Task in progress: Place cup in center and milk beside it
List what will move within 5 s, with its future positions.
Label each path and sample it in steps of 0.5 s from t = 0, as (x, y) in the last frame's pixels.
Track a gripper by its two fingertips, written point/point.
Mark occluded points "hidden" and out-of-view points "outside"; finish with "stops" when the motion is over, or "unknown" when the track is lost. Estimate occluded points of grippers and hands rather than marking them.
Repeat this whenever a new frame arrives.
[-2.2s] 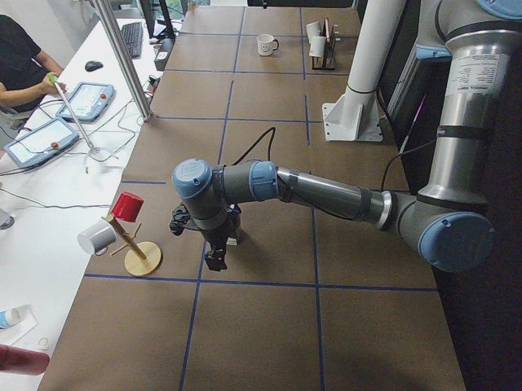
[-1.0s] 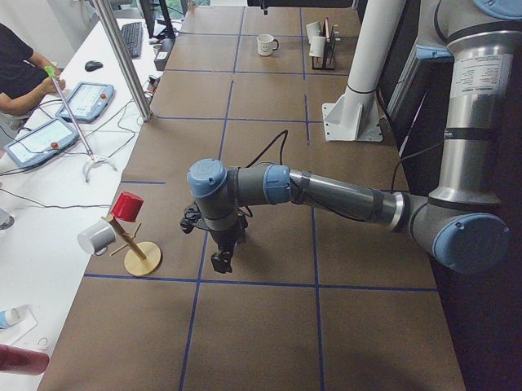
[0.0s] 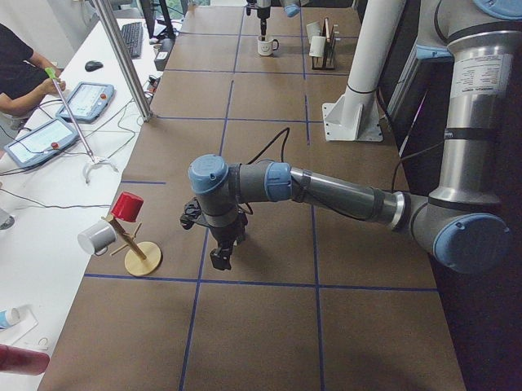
white mug with dark handle: (266, 45) (265, 47) (263, 65) (257, 84) (249, 102) (245, 114) stops
robot's left gripper: (229, 268)/(242, 241) (228, 267)/(242, 241) (228, 267)/(242, 240) (229, 267)/(242, 241) (232, 269)/(245, 243) (232, 264)/(246, 238) (234, 241)/(246, 215) (240, 214)/(248, 189) (235, 206)/(243, 184) (219, 211)/(227, 190) (217, 217)/(224, 196)
robot's right gripper: (266, 41)/(265, 35) (266, 44)/(266, 41) (265, 51)/(265, 50) (260, 79)/(260, 79) (249, 101)/(250, 101) (249, 108)/(251, 106) (246, 80)/(252, 74) (253, 37)/(256, 33) (259, 30)/(260, 26) stops

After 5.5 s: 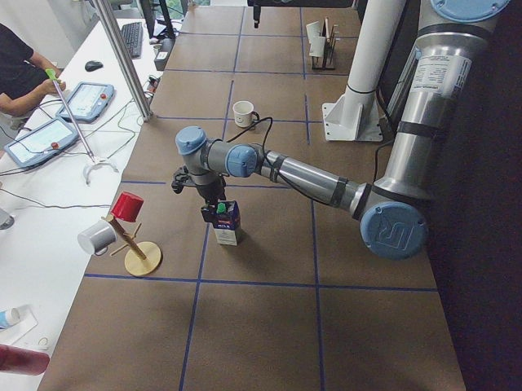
blue and white milk carton: (227, 223) (231, 201) (236, 178) (241, 155) (247, 132) (251, 115) (247, 115) (244, 116) stops
robot's left gripper: (217, 223)/(224, 202) (220, 223)/(227, 204) (226, 192)/(228, 183) (259, 130)/(258, 122) (258, 112)/(256, 106) (250, 109)/(248, 103) (245, 108)/(244, 103) (246, 108)/(244, 95) (247, 98)/(245, 82) (252, 120)/(255, 104) (252, 154)/(259, 138)

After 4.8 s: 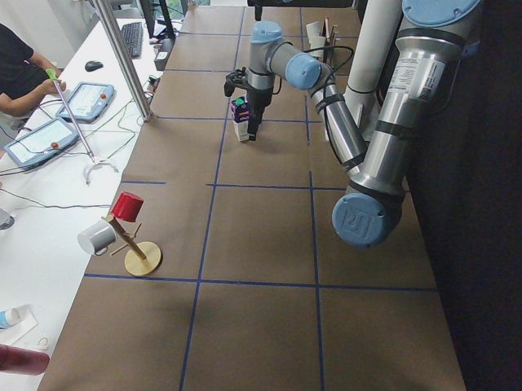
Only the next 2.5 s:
robot's left gripper: (252, 139)/(258, 123) (253, 165)/(261, 148) (239, 186)/(250, 167) (220, 222)/(234, 199) (222, 226)/(234, 203) (224, 230)/(236, 205)
robot's right gripper: (261, 30)/(262, 26) (263, 25)/(264, 21) (263, 17)/(263, 12) (264, 11)/(263, 6) stops

